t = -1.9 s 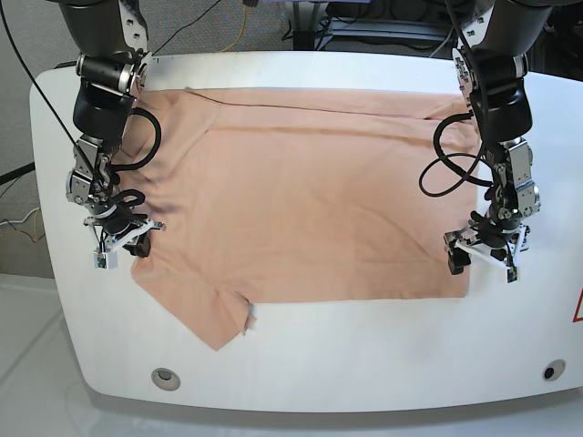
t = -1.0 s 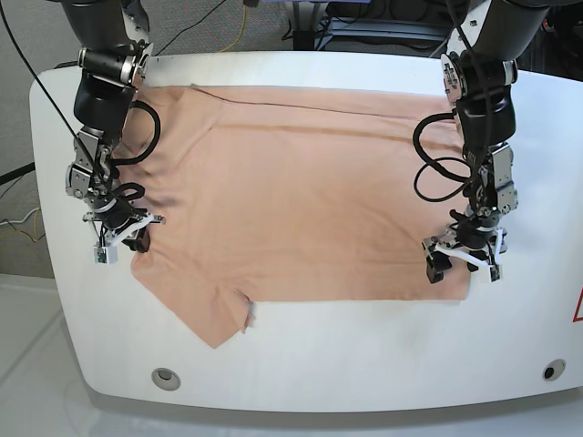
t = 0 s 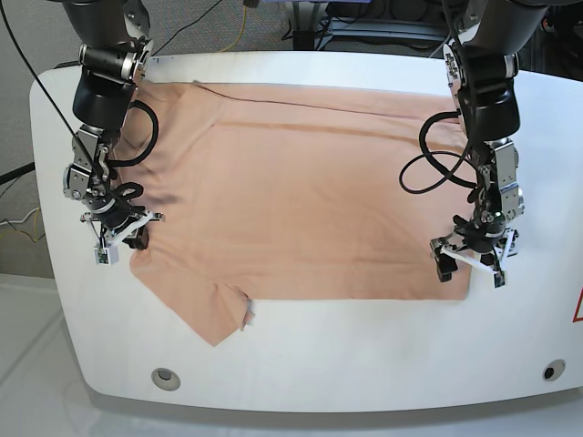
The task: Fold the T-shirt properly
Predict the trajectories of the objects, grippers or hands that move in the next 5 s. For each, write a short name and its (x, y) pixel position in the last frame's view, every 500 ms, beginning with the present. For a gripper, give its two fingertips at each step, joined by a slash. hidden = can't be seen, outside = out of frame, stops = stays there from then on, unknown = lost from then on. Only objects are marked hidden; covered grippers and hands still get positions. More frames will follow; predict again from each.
robot's left gripper: (482, 270)/(446, 278) (484, 266)/(449, 274) (484, 262)/(448, 271) (471, 265)/(435, 274) (451, 269)/(414, 274) (435, 264)/(432, 265) (447, 272)/(444, 272) (452, 269)/(449, 269) (452, 268)/(450, 268) (441, 267)/(438, 267) (434, 256)/(431, 255)
robot's right gripper: (143, 242)/(140, 242) (143, 242)/(140, 242) (143, 241)/(141, 241) (143, 240)/(141, 240) (143, 239)/(141, 239) (143, 239)/(141, 239) (143, 239)/(141, 239) (147, 238)/(145, 238) (156, 232)/(154, 232) (155, 236)/(153, 237) (147, 238)/(145, 239)

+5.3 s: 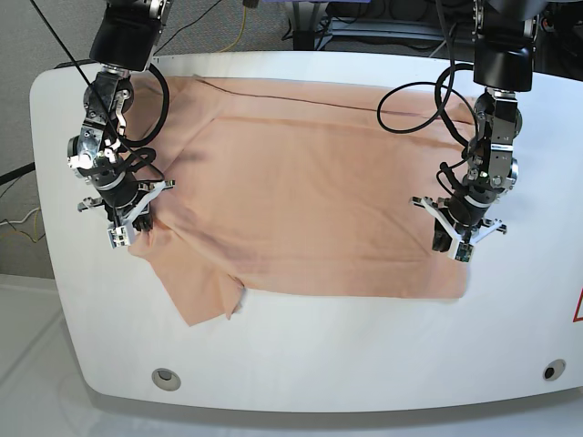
robot's left gripper: (440, 251)/(437, 250) (470, 274)/(441, 266) (468, 275)/(428, 263) (465, 273)/(425, 263) (459, 268)/(419, 259) (439, 262)/(407, 255) (424, 257)/(412, 254) (423, 257)/(416, 256) (409, 251)/(406, 250) (405, 248)/(402, 247) (411, 251)/(409, 250)

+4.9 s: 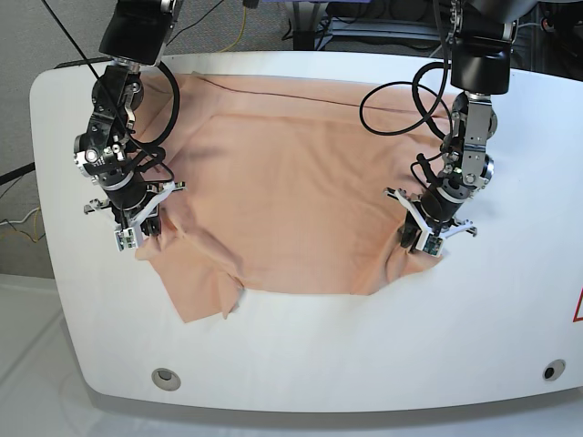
peach T-shirt: (281, 186) (285, 188) (286, 184) (290, 178) (295, 171) (297, 162) (299, 154) (297, 150) (294, 147) (291, 143) (290, 143)
robot's left gripper: (409, 248)/(407, 247) (419, 257)/(416, 256) (425, 254)/(422, 253) (438, 254)/(435, 252) (453, 246)/(451, 245) (462, 248)/(460, 247) (463, 238)/(461, 237) (468, 211)/(466, 210) (469, 201)/(467, 200) stops
robot's right gripper: (157, 232)/(155, 232) (154, 236)/(152, 236) (152, 227)/(149, 227) (151, 221)/(148, 221) (149, 217)/(146, 217) (131, 212)/(128, 212) (123, 190)/(120, 191) (123, 168)/(121, 168) (123, 147)/(121, 148) (126, 128)/(123, 128) (130, 122)/(128, 122)

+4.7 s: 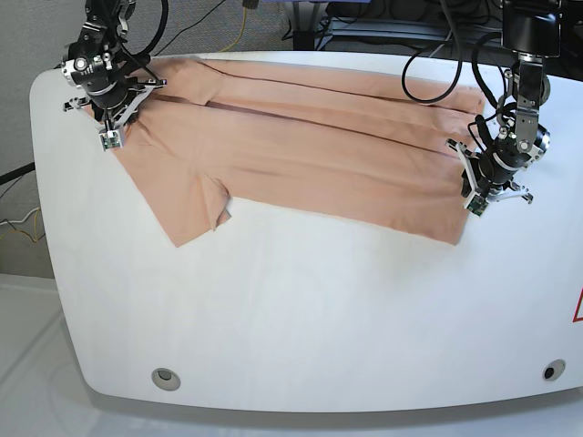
robot's left gripper: (467, 198)/(465, 197) (467, 200)/(465, 198) (483, 228)/(455, 209) (486, 240)/(457, 222) (483, 240)/(455, 226) (464, 247)/(436, 236) (452, 245)/(423, 234) (435, 238)/(426, 235) (426, 234)/(425, 234) stops
robot's right gripper: (129, 121)/(126, 121) (129, 128)/(126, 128) (148, 142)/(100, 149) (144, 176)/(94, 182) (153, 200)/(105, 203) (153, 205)/(105, 208) (153, 205)/(104, 208) (153, 204)/(104, 207) (153, 204)/(105, 207) (154, 212)/(106, 214) (165, 216)/(120, 216)

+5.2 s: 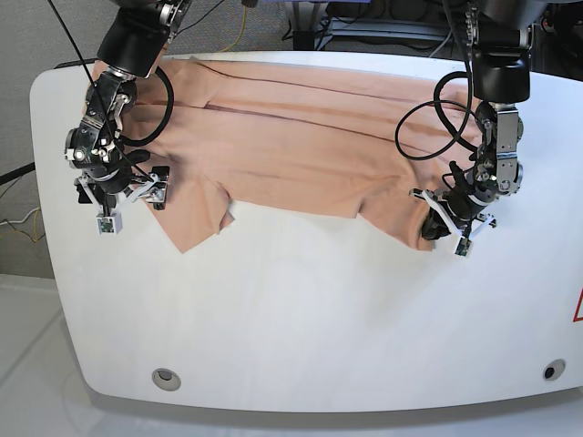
robot's left gripper: (427, 234)/(426, 233) (430, 233)/(429, 233) (431, 233)/(429, 233) (431, 233)/(429, 233) (430, 231)/(429, 231) (445, 224)/(443, 224) (450, 216)/(449, 215) (456, 211)/(455, 210) (460, 213)/(459, 212) (464, 222)/(462, 221) (464, 229)/(463, 228)
robot's right gripper: (163, 208)/(119, 207) (164, 205)/(122, 203) (176, 191)/(151, 192) (164, 195)/(162, 195) (162, 198)/(160, 198) (156, 197)/(154, 197) (163, 188)/(161, 188) (158, 185)/(156, 185) (159, 182)/(157, 183) (158, 172)/(156, 172) (155, 163)/(153, 164)

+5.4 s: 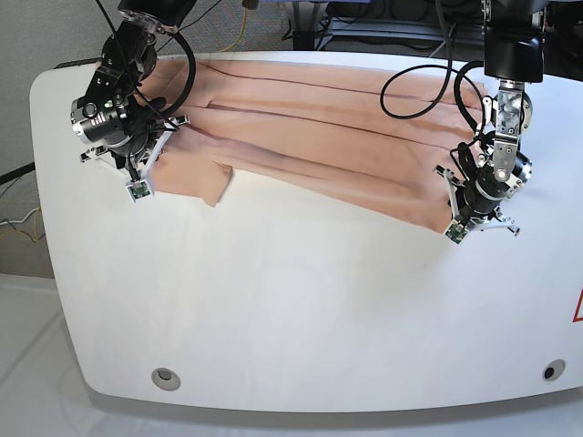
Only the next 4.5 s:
peach T-shirt: (294, 132) (293, 128) (293, 124) (294, 117) (295, 121) (293, 117) (290, 114) (292, 115) stops
robot's left gripper: (458, 227)/(456, 225) (448, 219)/(447, 218) (437, 211)/(435, 210) (441, 203)/(439, 202) (453, 199)/(451, 198) (465, 183)/(464, 182) (472, 170)/(471, 169) (481, 175)/(479, 173) (493, 154)/(492, 153) (478, 114)/(476, 113)
robot's right gripper: (152, 157)/(150, 157) (154, 137)/(152, 138) (158, 124)/(156, 125) (160, 107)/(158, 108) (167, 114)/(165, 115) (169, 119)/(167, 119) (172, 121)/(170, 121) (172, 121)/(170, 122) (174, 123)/(172, 124) (176, 126)/(174, 127)

